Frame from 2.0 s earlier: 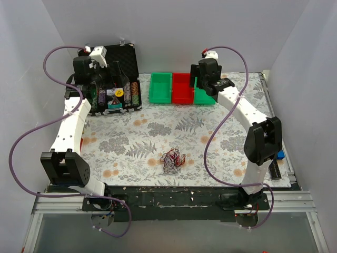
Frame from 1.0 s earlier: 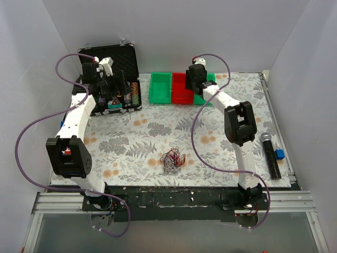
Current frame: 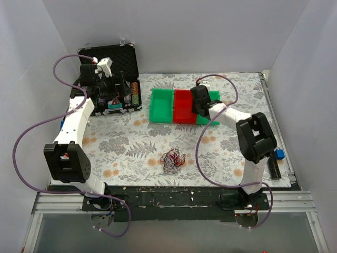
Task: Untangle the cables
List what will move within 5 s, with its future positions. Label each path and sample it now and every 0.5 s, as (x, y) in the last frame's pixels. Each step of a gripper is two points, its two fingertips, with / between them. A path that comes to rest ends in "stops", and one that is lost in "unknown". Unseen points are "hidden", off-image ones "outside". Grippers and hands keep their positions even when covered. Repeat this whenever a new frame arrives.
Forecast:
green and red three-bin tray: (184, 106) (176, 124) (168, 125) (168, 125) (168, 125) (170, 124) (173, 122) (173, 123) (173, 122) (170, 121) (167, 122)
robot's left gripper: (116, 94)/(132, 91) (116, 98)/(132, 96) (131, 107)/(146, 112) (150, 130)/(162, 140) (152, 131)/(163, 139) (156, 128)/(161, 130) (156, 125)/(162, 127) (153, 123)/(161, 126) (137, 111)/(146, 113) (137, 112)/(148, 115) (157, 129)/(166, 136)
robot's right gripper: (195, 109)/(198, 109) (188, 126)/(192, 126) (177, 127)/(185, 127) (181, 138)/(189, 136) (174, 153)/(178, 150) (172, 162)/(173, 161) (172, 168)/(172, 167) (183, 138)/(191, 133) (181, 128)/(190, 125) (179, 124)/(184, 123) (173, 126)/(184, 123)

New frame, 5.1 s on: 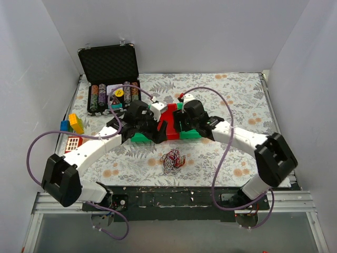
tangle of red, black and white cables: (172, 161) (172, 161) (172, 161) (172, 161) (171, 161) (170, 162) (169, 162) (169, 162) (168, 161) (168, 161) (169, 154)
red cable: (175, 158) (175, 158) (175, 158) (175, 158) (173, 158) (172, 159) (171, 159) (171, 159) (170, 158) (169, 157) (177, 151)
robot's left gripper: (158, 132)/(167, 139) (170, 144)/(176, 149) (177, 148)/(179, 150) (175, 148)/(176, 149) (169, 151)/(169, 151) (166, 151)/(167, 152) (163, 152)/(163, 153) (160, 153)/(160, 154) (160, 153)/(160, 154) (159, 153)/(160, 154) (130, 147)/(131, 148)
robot's right gripper: (174, 126)/(185, 122) (191, 136)/(198, 134) (192, 144)/(197, 142) (188, 158)/(195, 155) (183, 162)/(190, 158) (181, 160)/(185, 158) (180, 159)/(183, 156) (181, 160)/(185, 157) (179, 159)/(183, 156) (178, 157)/(178, 157) (192, 144)/(192, 144)

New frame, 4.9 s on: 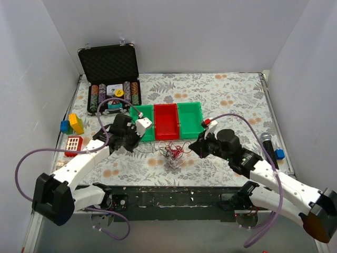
tangle of red, black and white cables: (168, 153) (169, 155) (170, 157) (172, 158) (161, 157) (158, 156) (155, 156) (156, 158) (158, 157) (158, 158) (156, 167)
red cable: (176, 151) (179, 152) (181, 153) (178, 155) (163, 151) (161, 150) (158, 149) (161, 149) (161, 145) (160, 143) (161, 132)
robot's left gripper: (137, 145)/(138, 146) (116, 158)/(116, 159) (114, 150)/(119, 156) (129, 132)/(139, 153) (152, 131)/(155, 153) (156, 142)/(156, 157) (159, 146)/(159, 152) (161, 151)/(160, 154) (163, 150)/(163, 152) (163, 155)/(163, 158) (161, 160)/(161, 163)
robot's right gripper: (189, 146)/(189, 146) (199, 134)/(199, 134) (192, 141)/(192, 141) (178, 142)/(178, 142) (164, 134)/(164, 134) (160, 133)/(160, 133) (158, 132)/(158, 132) (156, 130)/(156, 130) (151, 127)/(151, 127) (149, 118)/(149, 118) (162, 91)/(162, 91)

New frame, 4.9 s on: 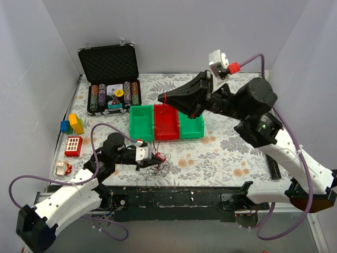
tangle of red, black and white cables: (157, 166) (150, 174) (150, 173) stops
red cable: (160, 138) (164, 97) (171, 94) (178, 92) (185, 91) (190, 96) (192, 103) (190, 111) (188, 118) stops
robot's left gripper: (162, 160)/(162, 162) (159, 165)/(159, 167) (154, 168)/(154, 170) (154, 156)/(155, 158) (154, 143)/(156, 154) (153, 138)/(156, 152) (152, 137)/(155, 150) (152, 137)/(155, 149) stops
robot's right gripper: (158, 96)/(158, 96) (182, 63)/(182, 63) (239, 27)/(239, 27) (207, 48)/(207, 48) (194, 56)/(194, 56) (203, 64)/(203, 64) (200, 71)/(200, 71) (199, 84)/(199, 84) (196, 101)/(196, 101) (194, 115)/(194, 115) (188, 114)/(188, 114)

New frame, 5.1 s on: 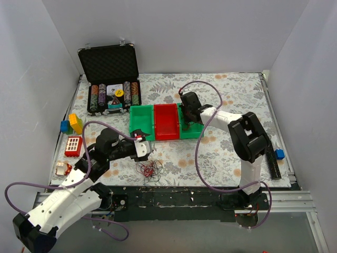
robot's left gripper: (150, 135)/(153, 150) (150, 135)/(153, 150) (149, 136)/(153, 151) (150, 136)/(153, 151) (149, 136)/(153, 151) (149, 136)/(152, 151) (149, 137)/(152, 152) (149, 137)/(152, 152) (149, 137)/(152, 153) (149, 138)/(152, 155) (148, 146)/(150, 163)
robot's right gripper: (188, 117)/(188, 117) (182, 109)/(192, 106) (185, 109)/(195, 106) (174, 129)/(182, 125) (175, 124)/(181, 121) (178, 123)/(184, 120) (184, 120)/(184, 120) (187, 122)/(187, 122) (185, 118)/(187, 117) (182, 114)/(192, 112) (172, 140)/(179, 133)

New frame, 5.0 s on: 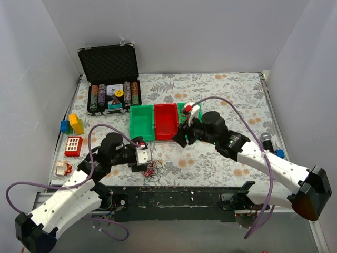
tangle of red, black and white cables: (150, 171) (150, 171) (150, 171) (152, 168) (158, 167) (164, 166) (165, 166) (165, 167) (164, 163) (162, 159) (161, 160)
robot's left gripper: (148, 145)/(150, 163) (151, 152)/(152, 165) (154, 161)/(154, 163) (156, 149)/(157, 151) (158, 142)/(159, 143) (159, 144)/(159, 145) (158, 141)/(161, 154) (161, 144)/(162, 150) (162, 144)/(162, 145) (162, 138)/(162, 139) (162, 139)/(163, 141)
robot's right gripper: (172, 137)/(179, 130) (165, 167)/(168, 158) (165, 168)/(166, 161) (168, 156)/(173, 144) (167, 156)/(173, 144) (164, 143)/(166, 136) (161, 138)/(161, 138) (160, 138)/(160, 138) (158, 137)/(158, 137) (163, 141)/(168, 124) (161, 147)/(162, 136)

